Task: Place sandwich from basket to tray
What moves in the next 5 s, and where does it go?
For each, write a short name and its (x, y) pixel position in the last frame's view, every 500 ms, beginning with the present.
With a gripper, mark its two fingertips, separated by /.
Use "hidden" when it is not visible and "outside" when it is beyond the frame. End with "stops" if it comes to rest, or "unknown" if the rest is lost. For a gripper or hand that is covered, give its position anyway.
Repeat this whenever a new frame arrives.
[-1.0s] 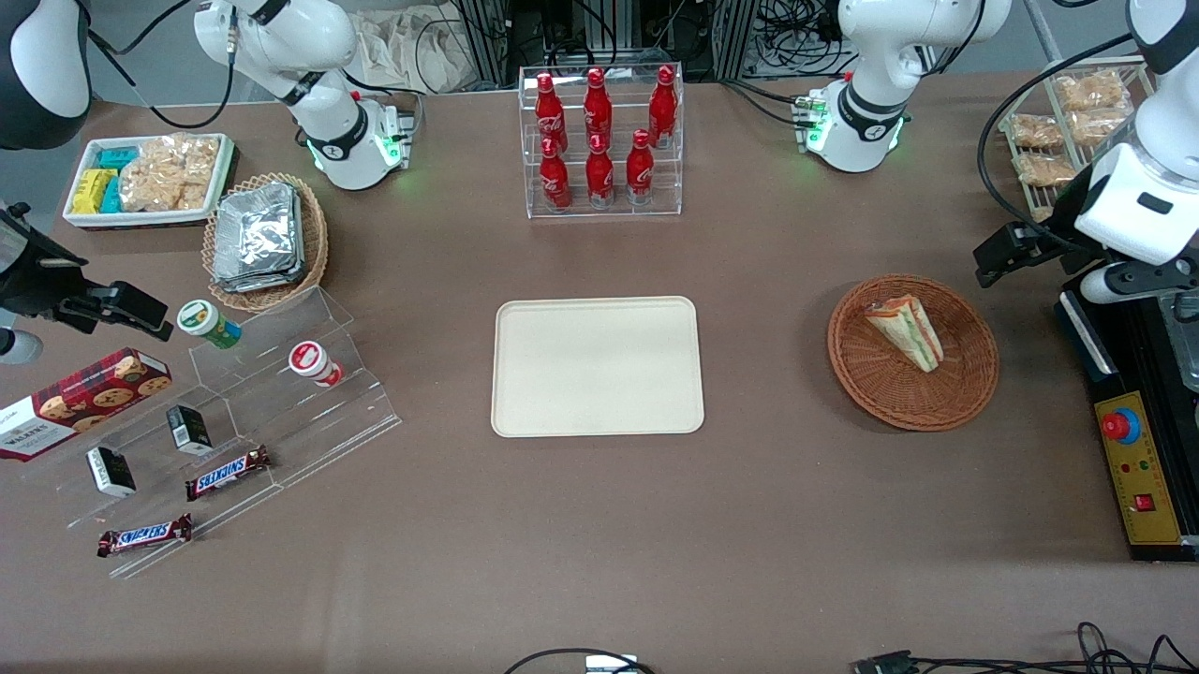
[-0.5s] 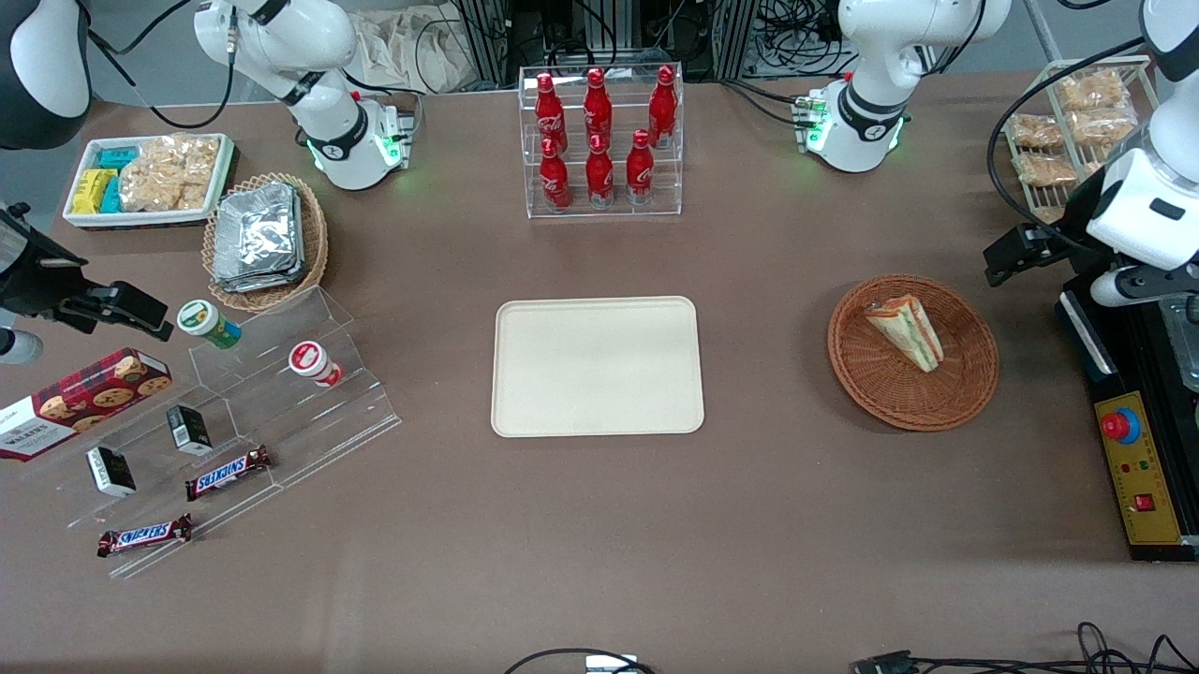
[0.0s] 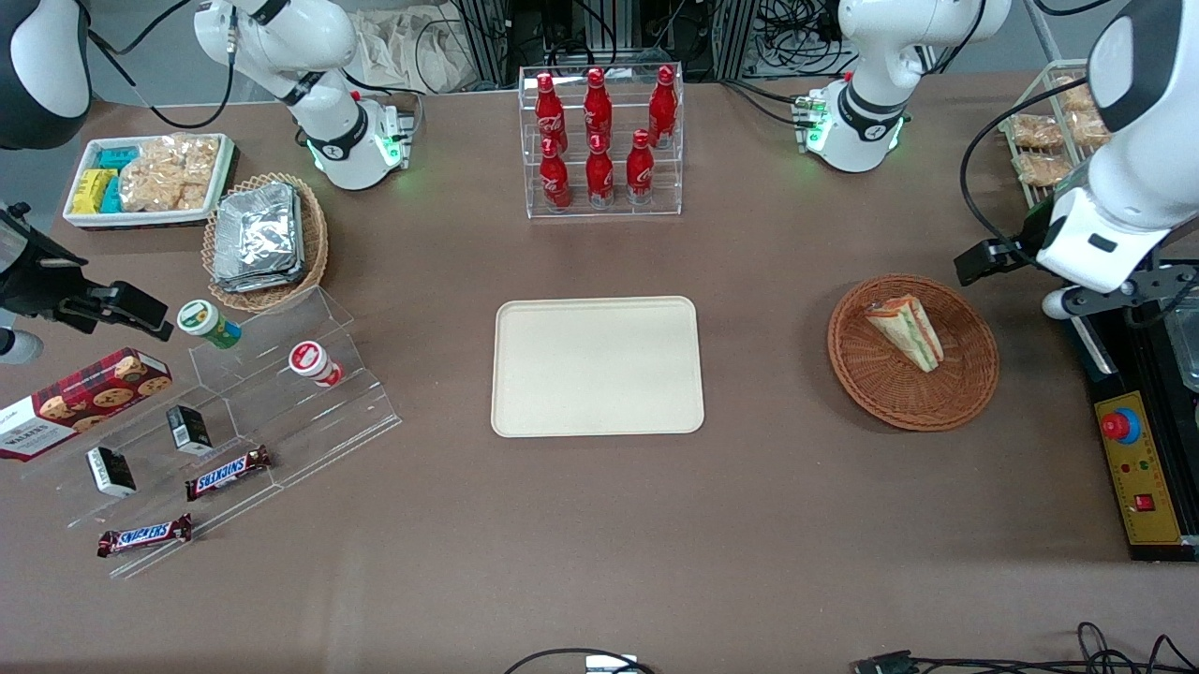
wrapped triangular sandwich: (909, 331) (909, 331) (909, 331) (909, 331) (909, 331) (918, 324) (960, 293) (979, 271) (841, 297) (712, 302) (663, 323)
gripper: (963, 279)/(1031, 263) (935, 298)/(988, 278) (898, 314)/(942, 295) (893, 336)/(935, 317) (896, 336)/(926, 323) (908, 332)/(924, 324) (967, 291)/(979, 287) (988, 272)/(1003, 269) (809, 265)/(825, 265) (702, 277)/(716, 279) (655, 309)/(666, 313)

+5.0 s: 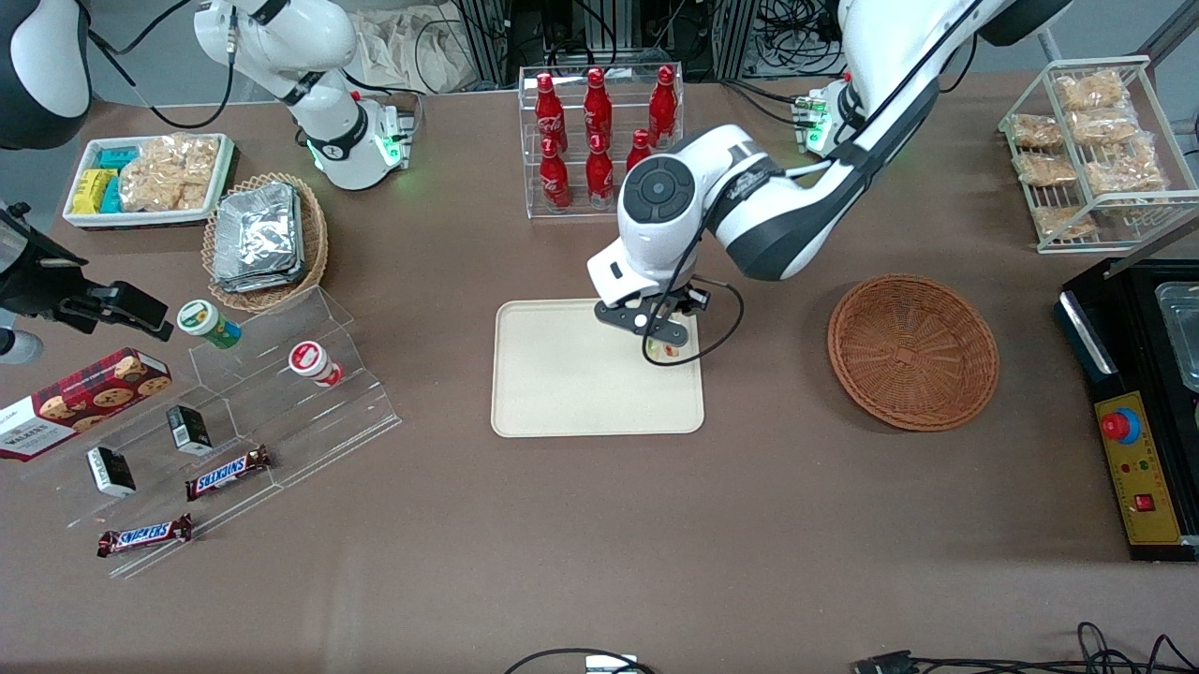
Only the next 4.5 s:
wrapped triangular sandwich: (663, 322) (663, 342) (665, 356) stops
gripper: (656, 308)/(668, 311) (662, 339)/(673, 341) (661, 351)/(672, 353) (658, 352)/(683, 355) (654, 349)/(704, 351) (689, 301)/(752, 294) (867, 295)/(941, 284) (976, 277)/(1050, 265) (978, 277)/(1052, 266) (994, 278)/(1068, 264)

